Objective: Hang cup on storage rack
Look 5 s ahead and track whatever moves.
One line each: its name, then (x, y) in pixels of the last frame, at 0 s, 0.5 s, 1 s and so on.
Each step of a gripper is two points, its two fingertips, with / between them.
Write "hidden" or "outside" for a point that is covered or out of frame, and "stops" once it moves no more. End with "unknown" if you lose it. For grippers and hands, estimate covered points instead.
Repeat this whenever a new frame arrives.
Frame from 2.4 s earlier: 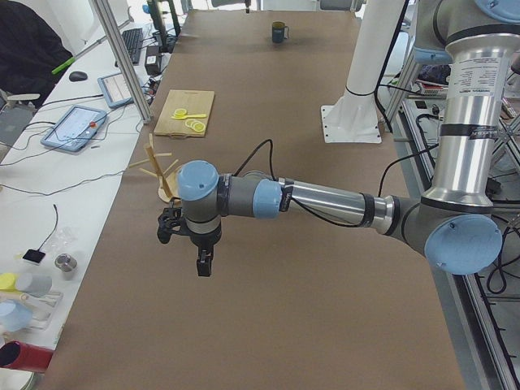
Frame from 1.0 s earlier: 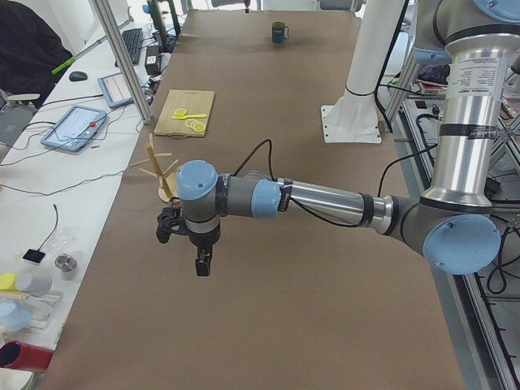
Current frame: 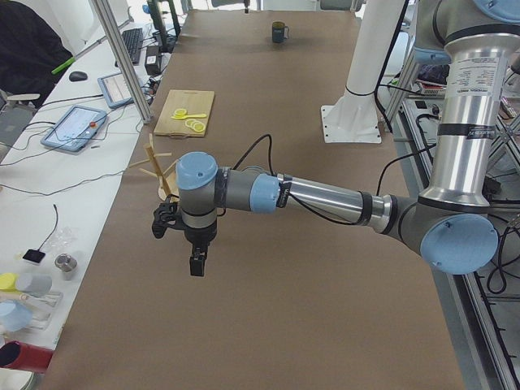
dark blue mug: (279, 32) (279, 32) (279, 32) (279, 32) (279, 32) (279, 33) (277, 33) (275, 34) (259, 39) (242, 44) (239, 58)
robot's left gripper: (200, 275)/(206, 247) (200, 264)/(206, 236) (199, 260)/(206, 232) (199, 259)/(206, 231) (198, 260)/(204, 231) (198, 260)/(204, 232) (195, 258)/(202, 230) (193, 256)/(200, 228) (192, 254)/(199, 227) (190, 252)/(197, 224) (184, 253)/(193, 226)
robot's right gripper: (247, 13)/(249, 6) (250, 14)/(252, 8) (266, 15)/(266, 10) (273, 20)/(273, 15) (274, 22)/(274, 17) (275, 23)/(274, 19) (276, 27)/(274, 23) (273, 27)/(272, 26) (257, 21)/(257, 21) (237, 27)/(238, 27) (237, 58)/(238, 58)

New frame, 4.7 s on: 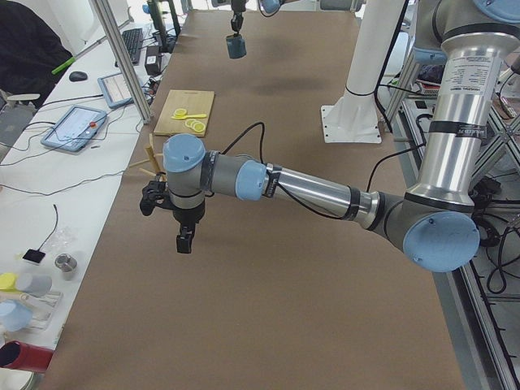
dark blue mug: (236, 46) (241, 67) (247, 87) (252, 108) (252, 112) (252, 115) hidden hidden hidden (252, 115) (252, 115)
robot's left gripper: (187, 251)/(195, 224) (183, 256)/(192, 229) (183, 259)/(192, 232) (182, 260)/(191, 233) (182, 262)/(191, 235) (181, 262)/(190, 234) (183, 239)/(192, 213) (220, 176)/(225, 154) (239, 131)/(246, 113) (234, 123)/(246, 110) (246, 126)/(259, 113)
robot's right gripper: (235, 40)/(235, 40) (242, 70)/(242, 69) (250, 88)/(250, 88) (250, 101)/(250, 100) (249, 104)/(249, 104) (248, 106)/(250, 103) (243, 101)/(248, 93) (231, 78)/(238, 71) (228, 58)/(233, 50) (226, 50)/(232, 43) (226, 50)/(231, 42)

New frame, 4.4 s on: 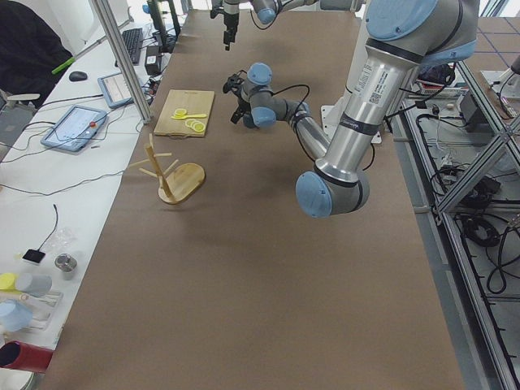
dark blue mug: (252, 115) (252, 115) (252, 115) (252, 115) (252, 115) (249, 112) (238, 105) (228, 98) (215, 94) (196, 100) (176, 106)
robot's left gripper: (234, 122)/(245, 108) (243, 126)/(256, 114) (260, 125)/(272, 113) (264, 121)/(275, 109) (261, 121)/(271, 110) (256, 123)/(266, 112) (258, 120)/(262, 116) (250, 106)/(253, 103) (225, 98)/(227, 95) (203, 99)/(204, 95) (190, 105)/(189, 100)

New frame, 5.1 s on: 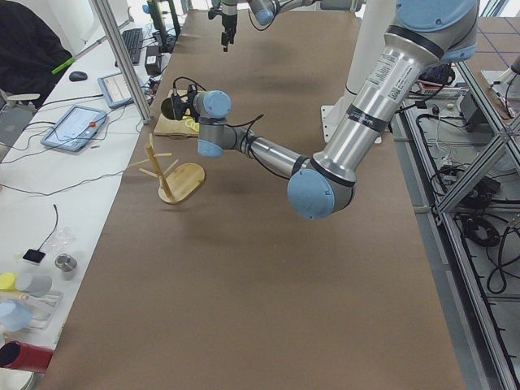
dark blue mug: (171, 107) (166, 111) (160, 115) (154, 116) (150, 117) (148, 121) (146, 126) (148, 127) (150, 129) (152, 131) (154, 132)
robot's left gripper: (189, 107)/(188, 102) (187, 113)/(186, 108) (178, 108)/(176, 104) (169, 109)/(166, 104) (164, 110)/(161, 106) (162, 114)/(159, 110) (160, 117)/(156, 113) (161, 122)/(157, 118) (163, 124)/(159, 120) stops

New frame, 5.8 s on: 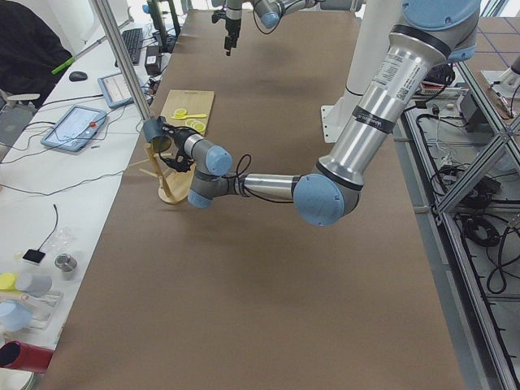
robot's left gripper: (166, 126)/(162, 124) (171, 125)/(167, 123) (172, 126)/(168, 124) (167, 129)/(162, 127) (166, 130)/(161, 128) (166, 130)/(159, 128) (168, 133)/(156, 128) (174, 128)/(153, 119) (166, 110)/(143, 97) (140, 84)/(120, 58) (112, 89)/(108, 51)

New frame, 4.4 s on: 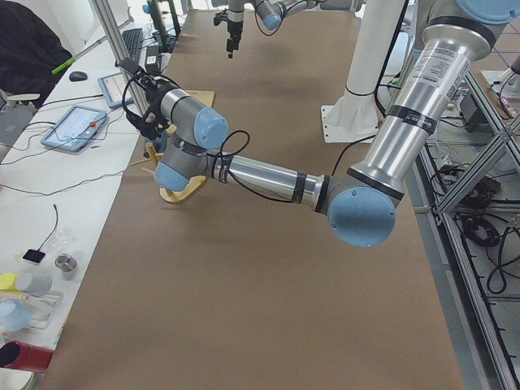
robot's left gripper: (144, 87)/(122, 64) (117, 85)/(111, 48) (78, 114)/(86, 76) (46, 170)/(69, 139) (69, 227)/(92, 199) (121, 268)/(138, 240) (157, 273)/(168, 246) (168, 271)/(176, 243) (173, 263)/(179, 235) stops
robot's right gripper: (229, 58)/(235, 51) (230, 60)/(235, 52) (230, 60)/(236, 52) (230, 58)/(235, 51) (231, 41)/(235, 33) (241, 24)/(245, 15) (252, 11)/(255, 3) (254, 6)/(257, 0) stops

